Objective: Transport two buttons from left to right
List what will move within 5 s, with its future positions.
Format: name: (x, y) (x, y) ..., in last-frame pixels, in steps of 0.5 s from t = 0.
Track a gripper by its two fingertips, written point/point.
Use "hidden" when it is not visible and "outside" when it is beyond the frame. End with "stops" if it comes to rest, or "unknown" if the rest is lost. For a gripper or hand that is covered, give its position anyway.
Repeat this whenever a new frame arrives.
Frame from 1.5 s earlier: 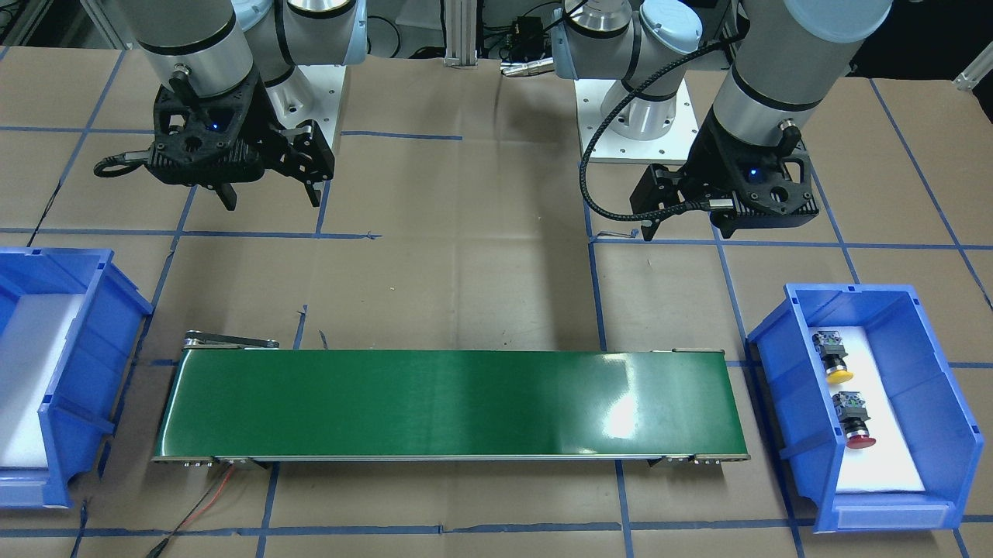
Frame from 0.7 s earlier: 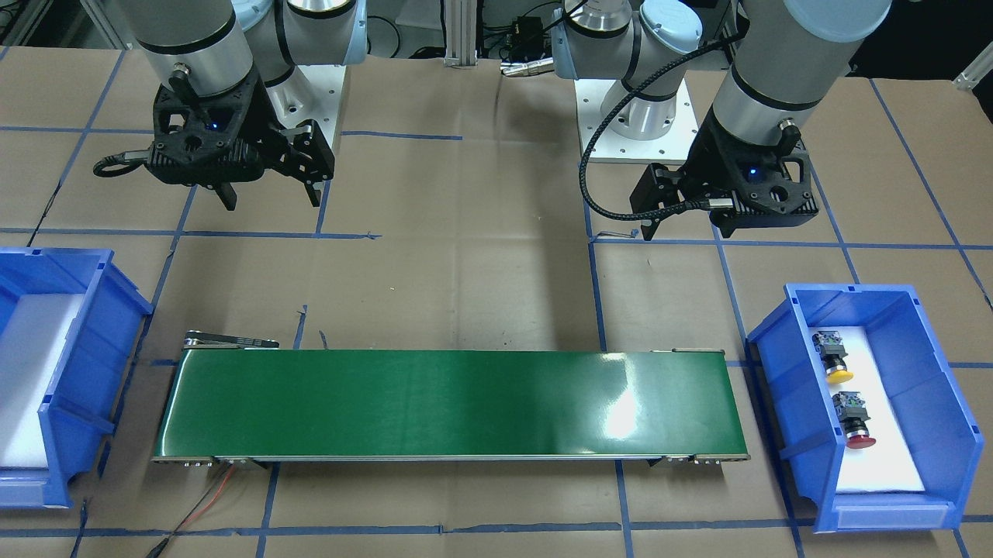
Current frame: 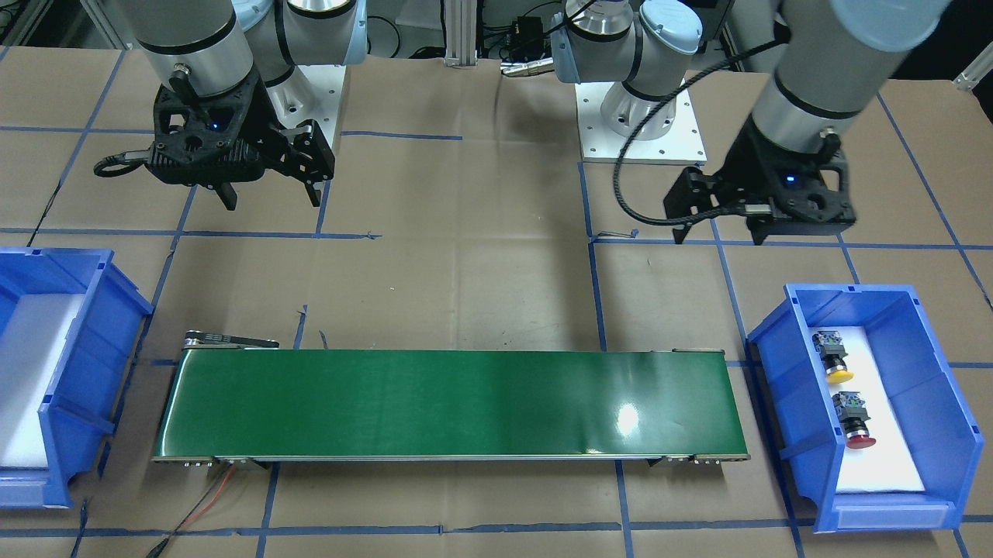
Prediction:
yellow push button: (833, 357) (833, 357) (833, 357) (833, 357) (833, 357) (833, 357) (833, 357) (833, 357) (862, 353) (857, 354) (819, 358)
robot's left gripper: (753, 240)/(681, 239) (872, 246)/(802, 244) (930, 260)/(866, 257) (929, 306)/(869, 303) (898, 335)/(841, 333) (855, 349)/(803, 348) (851, 351)/(801, 352) (844, 357)/(810, 357) (858, 359)/(834, 359) (903, 340)/(877, 340) (916, 332)/(888, 332)

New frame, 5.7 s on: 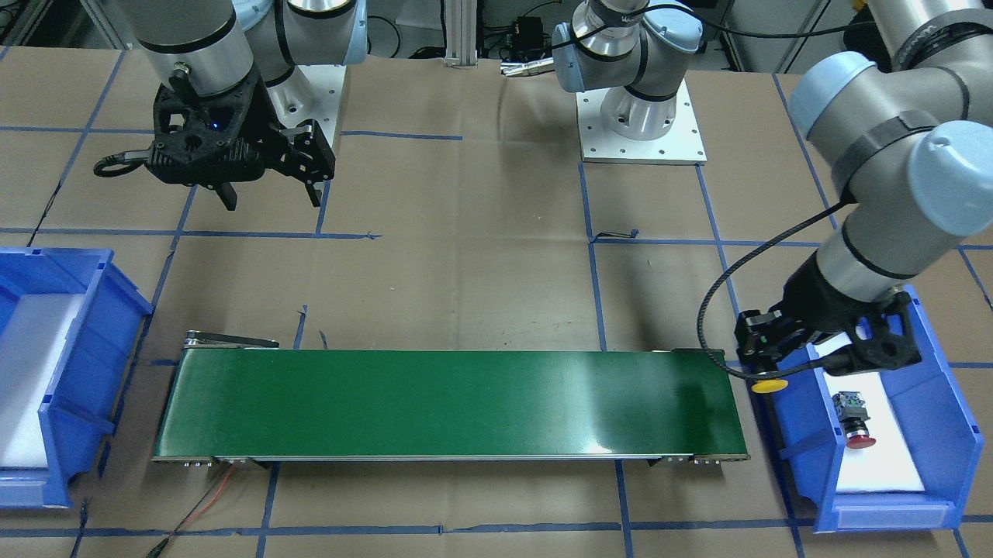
yellow push button: (765, 364) (705, 385) (656, 401) (640, 400) (625, 399) (609, 398) (592, 398) (576, 398) (560, 398) (544, 398) (528, 398)
robot's left gripper: (770, 355)/(743, 358) (680, 389)/(653, 392) (668, 393)/(642, 396) (696, 391)/(637, 399) (742, 361)/(676, 369) (791, 347)/(721, 353) (890, 344)/(822, 348) (932, 343)/(869, 345) (919, 378)/(859, 378) (894, 409)/(837, 408) (880, 415)/(826, 415)

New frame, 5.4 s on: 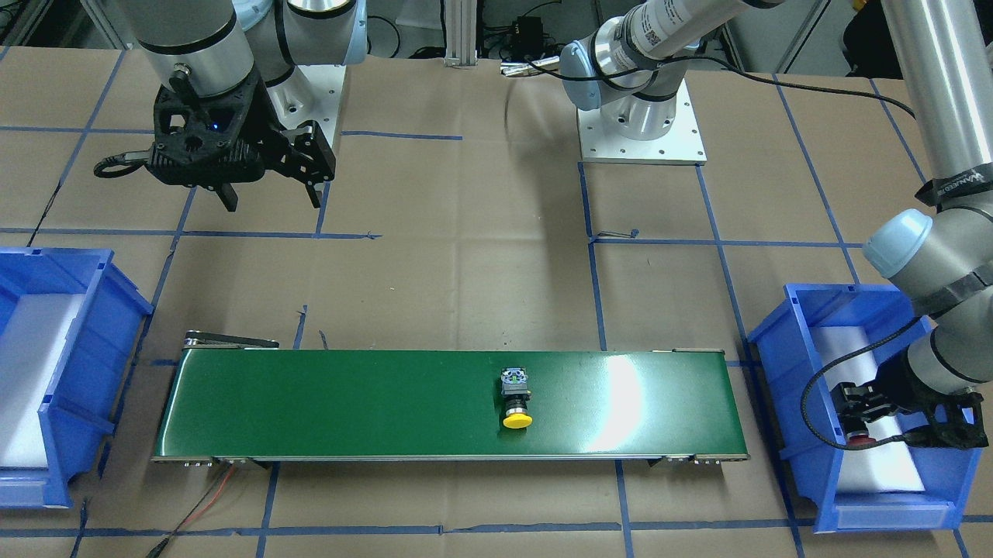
yellow push button: (515, 398) (500, 398) (485, 398) (469, 398) (453, 398) (438, 398) (423, 398) (408, 398) (393, 398) (378, 398) (363, 398)
red push button: (853, 420) (880, 402) (908, 383) (892, 371) (854, 362) (754, 372) (709, 381) (688, 390) (667, 398) (651, 400) (637, 400)
robot's left gripper: (872, 417)/(826, 416) (877, 422)/(853, 422) (909, 395)/(883, 395) (925, 345)/(898, 346) (867, 349)/(840, 353) (753, 360)/(727, 366) (700, 383)/(675, 389) (692, 391)/(666, 397) (726, 375)/(669, 390) (734, 313)/(670, 323) (721, 245)/(653, 249)
robot's right gripper: (316, 203)/(239, 206) (316, 203)/(239, 206) (316, 203)/(239, 206) (315, 203)/(238, 206) (316, 204)/(239, 207) (319, 220)/(244, 223) (323, 281)/(249, 284) (326, 299)/(253, 303) (334, 307)/(263, 312) (339, 333)/(270, 338) (340, 362)/(274, 367)

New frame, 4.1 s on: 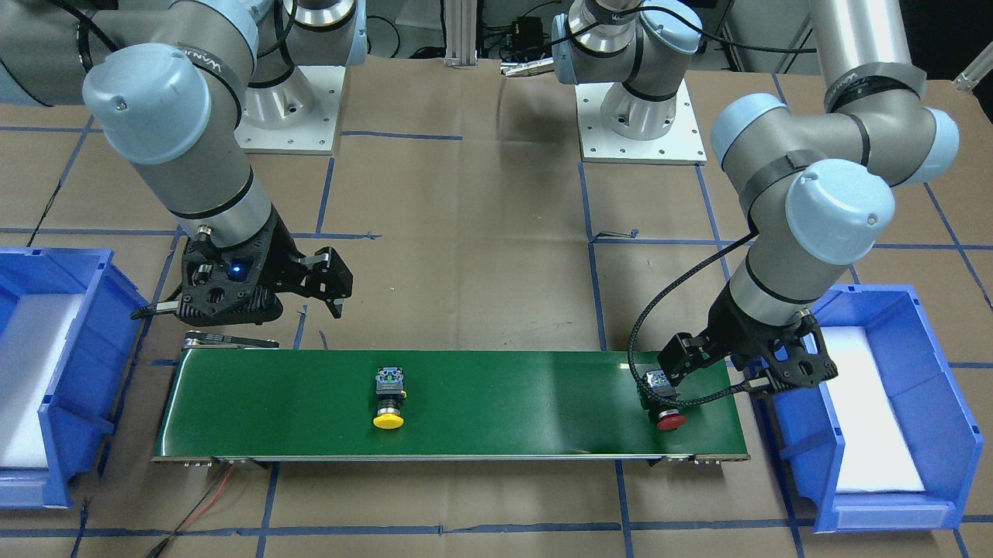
yellow push button: (389, 398) (375, 398) (360, 398) (344, 398) (306, 397) (245, 394) (184, 392) (98, 358) (3, 305) (17, 318) (31, 325)
red push button: (663, 400) (648, 400) (634, 400) (619, 400) (604, 400) (589, 400) (574, 400) (559, 400) (543, 400) (527, 400) (511, 400)
robot's left gripper: (731, 366)/(672, 380) (730, 299)/(665, 307) (721, 237)/(653, 241) (724, 228)/(655, 232) stops
robot's right gripper: (336, 311)/(266, 316) (338, 339)/(270, 344) (341, 366)/(275, 371) (345, 376)/(282, 380) (348, 380)/(287, 383) (329, 388)/(290, 390) (259, 389)/(228, 389) (109, 355)/(74, 352) (21, 309)/outside (35, 305)/(5, 305) (66, 319)/(38, 319)

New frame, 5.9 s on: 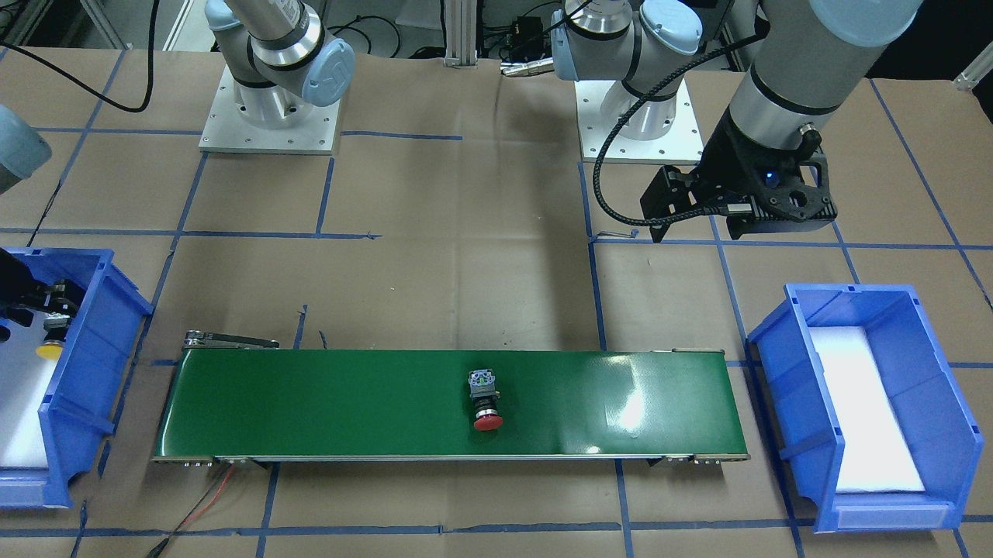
red push button: (484, 400) (467, 400) (452, 400) (436, 400) (419, 400) (402, 400) (384, 400) (367, 400) (349, 400) (332, 401) (315, 401)
robot's right gripper: (84, 319)/(35, 320) (48, 319)/outside (11, 328)/outside (124, 327)/(46, 321) (232, 310)/(154, 305) (260, 305)/(181, 301) (266, 309)/(189, 306) (284, 330)/(211, 328) (293, 346)/(223, 343) (308, 360)/(242, 358) (323, 373)/(260, 373)

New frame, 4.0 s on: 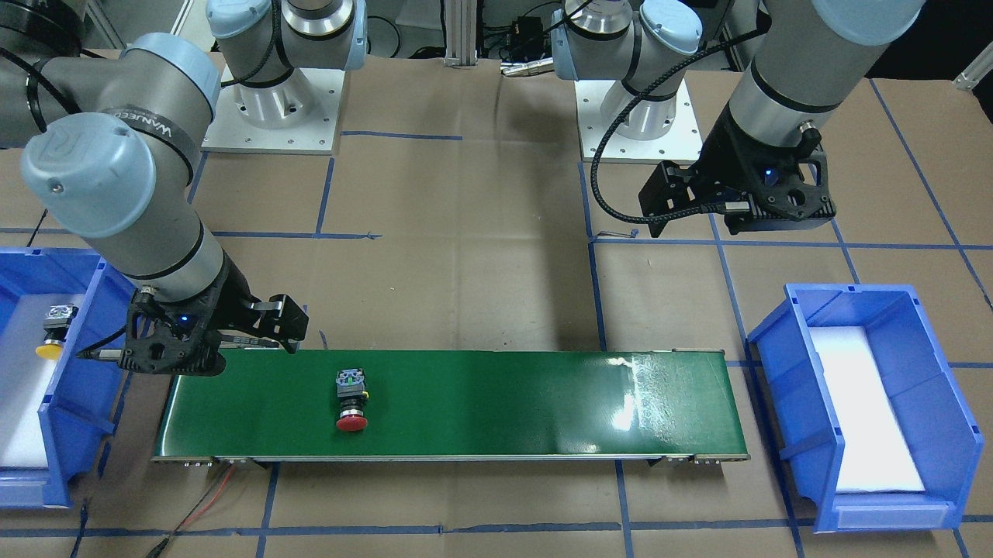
red push button: (351, 400) (334, 400) (316, 401) (298, 401) (278, 401) hidden hidden hidden hidden (22, 392) (24, 395)
robot's right gripper: (292, 345)/(222, 341) (306, 359)/(239, 357) (323, 372)/(259, 371) (327, 387)/(267, 386) (304, 387)/(277, 387) (251, 378)/(221, 377) (106, 347)/(72, 345) (14, 339)/outside (17, 356)/outside (45, 373)/(18, 373) (52, 383)/(25, 383)

